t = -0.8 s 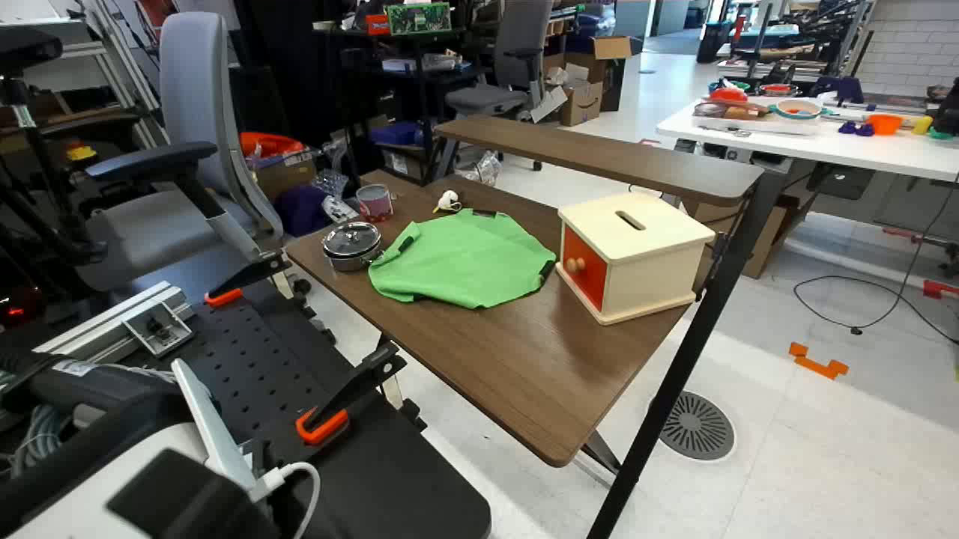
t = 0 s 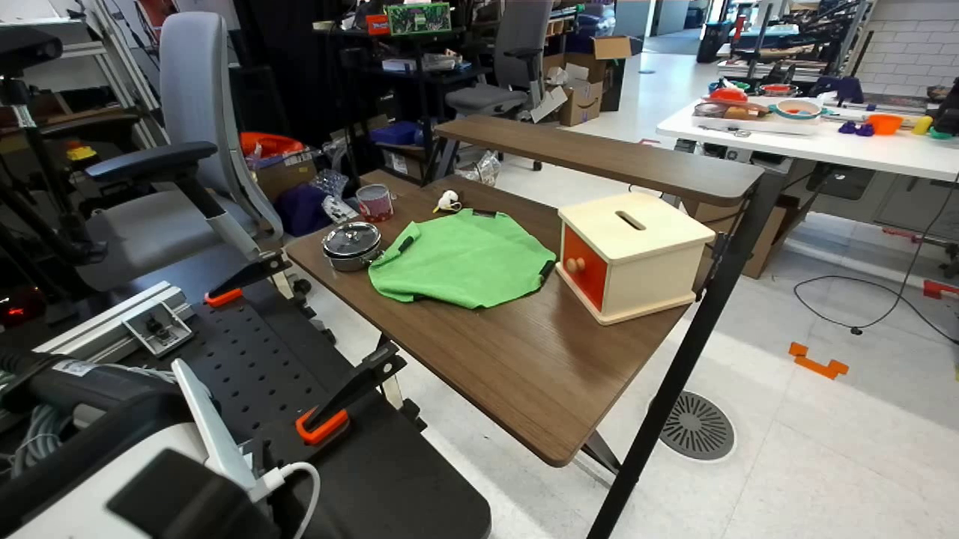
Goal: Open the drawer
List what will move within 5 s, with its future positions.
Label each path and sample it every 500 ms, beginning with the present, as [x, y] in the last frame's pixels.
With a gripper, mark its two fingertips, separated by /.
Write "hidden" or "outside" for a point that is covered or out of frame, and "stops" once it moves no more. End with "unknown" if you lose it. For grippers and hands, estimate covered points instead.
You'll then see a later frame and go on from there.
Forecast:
gripper: outside outside [440, 96]/[420, 90] [459, 126]/[437, 114] [496, 179]/[467, 156] [538, 255]/[507, 219] [560, 269]/[534, 231] [577, 282]/[550, 244] [583, 288]/[558, 254] [575, 281]/[566, 269] [573, 283]/[565, 272]

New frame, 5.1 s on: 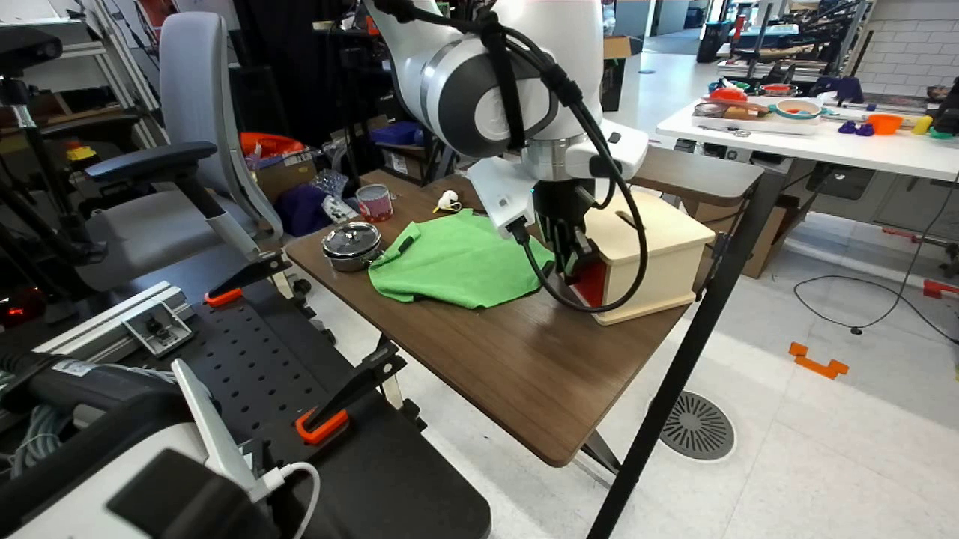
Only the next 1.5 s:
wooden drawer with red front: [617, 262] [598, 267] [579, 271] [566, 274]
gripper: [571, 283]/[564, 273] [550, 289]/[544, 279] [527, 296]/[521, 285] [508, 316]/[501, 295]

